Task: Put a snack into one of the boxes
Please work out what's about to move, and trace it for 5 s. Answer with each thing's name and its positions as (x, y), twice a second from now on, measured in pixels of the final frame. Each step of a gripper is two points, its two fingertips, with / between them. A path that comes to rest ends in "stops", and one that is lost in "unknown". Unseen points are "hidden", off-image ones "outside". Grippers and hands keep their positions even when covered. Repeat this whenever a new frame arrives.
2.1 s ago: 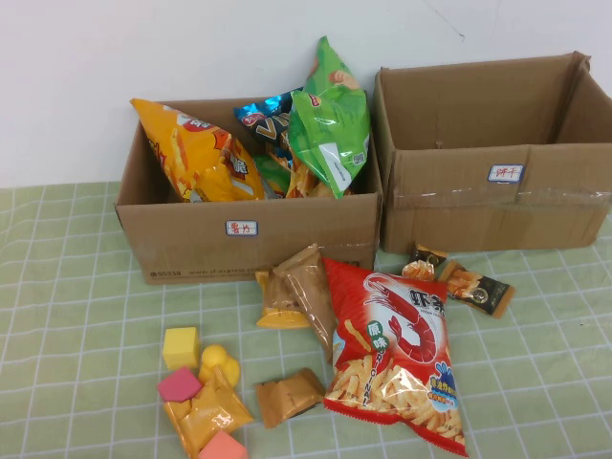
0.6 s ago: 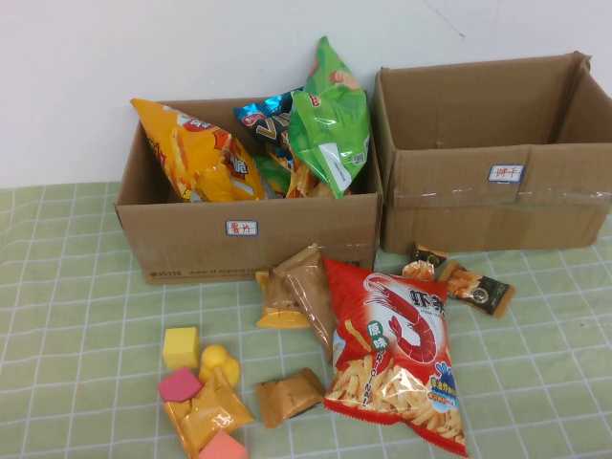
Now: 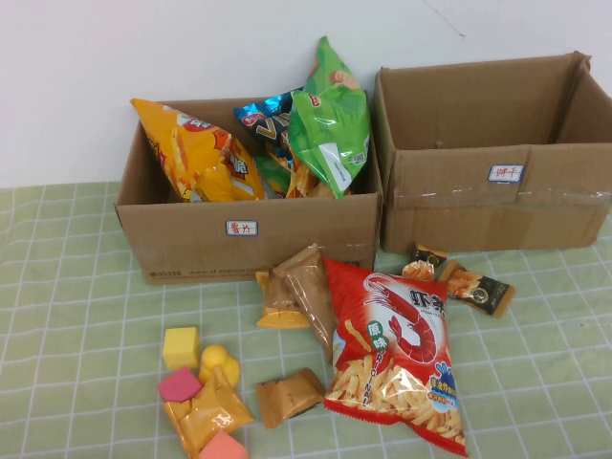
robot's left gripper: outside outside outside outside outside outside outside (122, 373)/(122, 373) (187, 412)/(213, 413) (175, 421)/(226, 412) (198, 428)/(234, 419)

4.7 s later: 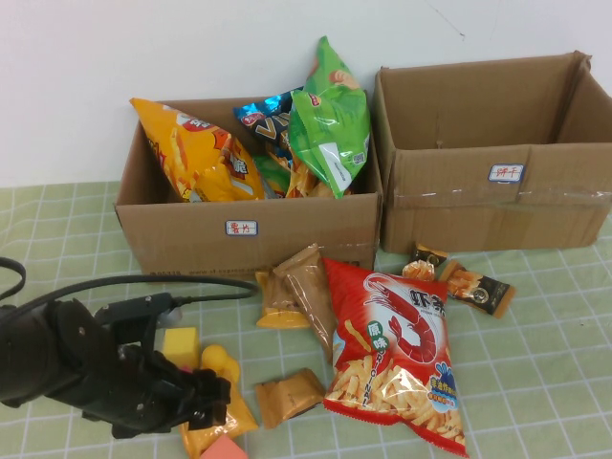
yellow snack packet: (212, 418) (216, 418) (272, 303) (328, 189) (399, 75) hidden hidden hidden hidden hidden hidden
robot's left gripper: (181, 424)/(227, 414) (202, 426)/(237, 418) (219, 417)/(238, 411) (282, 345)/(296, 340) (391, 62)/(408, 59) (401, 62)/(455, 74) outside (224, 131)/(225, 131) (252, 328)/(253, 328) (220, 437)/(220, 438) outside
robot's right gripper: outside outside outside outside outside outside outside outside outside outside (567, 340)/(583, 331)

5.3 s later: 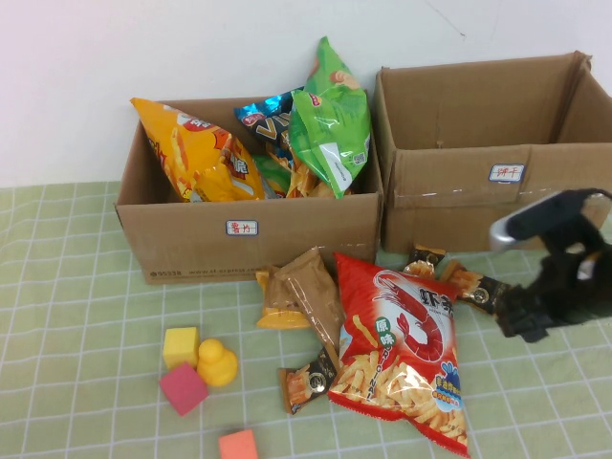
black and orange snack packet: (476, 289) (476, 289) (473, 288) (476, 292) (485, 303) (491, 311) (491, 311) (491, 313) (490, 314) (500, 314) (504, 283)
robot's right gripper: (505, 315)/(544, 293) (470, 302)/(499, 273) (463, 304)/(491, 276) (471, 320)/(496, 297) (482, 324)/(507, 302) (476, 308)/(502, 286) (469, 318)/(496, 298) (471, 325)/(497, 304) (474, 332)/(495, 315) (481, 342)/(502, 325) (495, 320)/(518, 306)

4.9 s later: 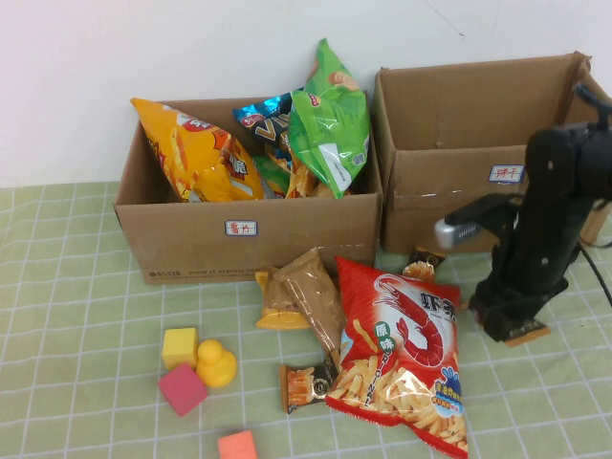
black and orange snack packet: (509, 315) (485, 157) (471, 62) hidden hidden hidden hidden hidden hidden hidden hidden
robot's right gripper: (493, 333)/(516, 318) (482, 164)/(512, 150) (440, 95)/(480, 78) (488, 59)/(514, 49) (489, 88)/(489, 88) (558, 253)/(558, 253) outside outside outside stops

